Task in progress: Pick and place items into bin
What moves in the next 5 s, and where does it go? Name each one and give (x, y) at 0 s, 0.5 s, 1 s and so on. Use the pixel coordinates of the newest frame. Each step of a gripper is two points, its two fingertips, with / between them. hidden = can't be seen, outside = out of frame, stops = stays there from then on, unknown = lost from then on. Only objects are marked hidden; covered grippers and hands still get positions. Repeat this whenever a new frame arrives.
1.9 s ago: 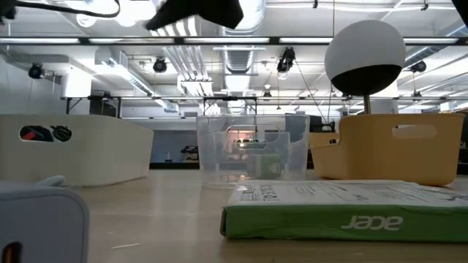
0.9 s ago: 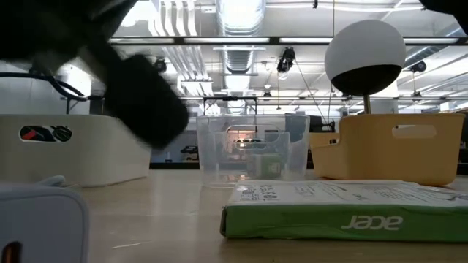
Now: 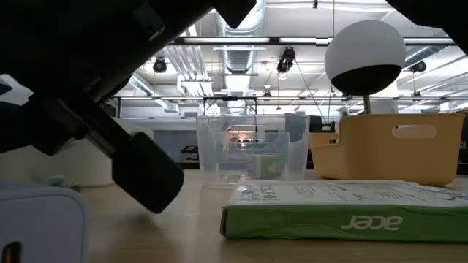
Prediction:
light blue braided USB cable: (38, 200) (38, 200) (57, 201) (75, 202) (83, 202) stops

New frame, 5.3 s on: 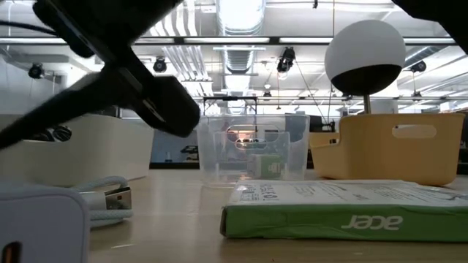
light blue braided USB cable: (83, 202) (83, 202) (107, 202) (123, 202) stops
robot's right gripper: outside outside outside/(2, 146) outside/(24, 106) outside/(15, 98) outside outside/(28, 172) outside outside outside outside

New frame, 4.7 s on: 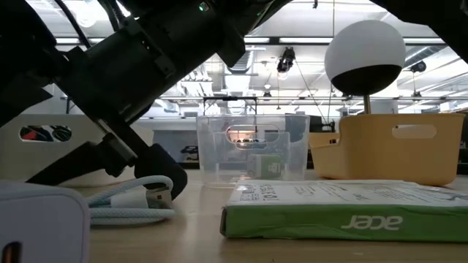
white SD card reader box: hidden (11, 187) (5, 161) (9, 128) (11, 117) (12, 115) (12, 114) (12, 113) (12, 113) (11, 112) (9, 109)
robot's right gripper: outside outside outside (9, 92)/(9, 92) (12, 77)/(13, 77) (14, 78)/(14, 78) (15, 78)/(15, 78) (14, 75)/(14, 75) (13, 74)/(14, 74) (10, 69)/(11, 69) (5, 64)/(5, 64)

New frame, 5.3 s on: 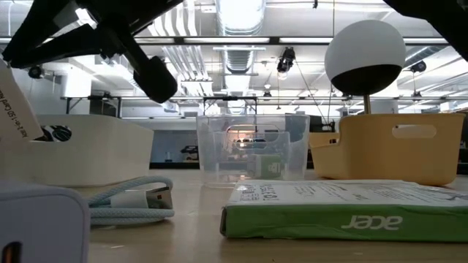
white SD card reader box: (9, 108) (8, 107) (9, 116) (13, 160) (16, 186) (16, 186) (16, 186) (19, 182) (26, 172) (33, 162) (42, 158)
robot's left gripper: outside outside outside outside outside outside outside outside outside outside outside/(1, 145)
robot's right gripper: (3, 63)/(3, 63) outside outside outside outside outside outside outside outside (5, 214)/(5, 214) (23, 150)/(25, 150)

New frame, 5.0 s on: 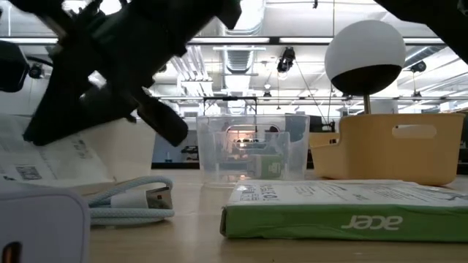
white SD card reader box: (42, 158) (44, 146) (45, 143) (47, 142) (48, 142) (48, 142) (48, 142) (46, 142) (46, 142) (48, 142) (65, 112)
robot's left gripper: outside/(1, 145) (50, 124)/(53, 117) (21, 151)/(23, 145) (19, 157)/(21, 152) (20, 155)/(22, 149) (20, 155)/(22, 149) (19, 155)/(21, 150) (17, 156)/(20, 151) (17, 156)/(20, 151) (25, 143)/(27, 137) (27, 142)/(28, 136)
robot's right gripper: (23, 150)/(25, 150) (32, 171)/(37, 173) (50, 142)/(54, 144) (56, 133)/(66, 137) (40, 122)/(78, 141) (46, 110)/(85, 131) (89, 84)/(103, 87) (74, 119)/(78, 109) (65, 110)/(62, 96) (52, 136)/(47, 119) (107, 160)/(104, 152)

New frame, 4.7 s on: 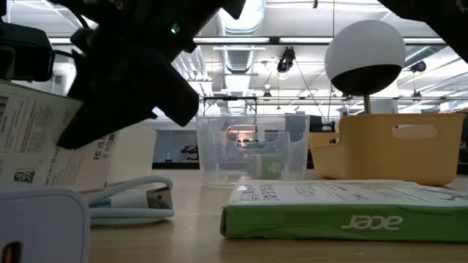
white SD card reader box: (48, 142) (76, 92) (157, 95) (250, 113) (343, 130) hidden hidden hidden hidden hidden hidden
robot's left gripper: (27, 140)/(28, 134) (17, 143)/(18, 137) (4, 121)/(5, 114) (8, 117)/(8, 110) (6, 115)/(5, 108) (6, 114)/(5, 107) (9, 114)/(8, 106) (138, 70)/(137, 62) (277, 139)/(277, 139) (266, 141)/(266, 140) (258, 181)/(258, 181)
robot's right gripper: (59, 147)/(53, 130) (119, 139)/(119, 138) (273, 6)/(277, 9) (354, 89)/(358, 89) (338, 119)/(343, 122) (363, 112)/(392, 121) (393, 28)/(402, 49) outside outside outside outside

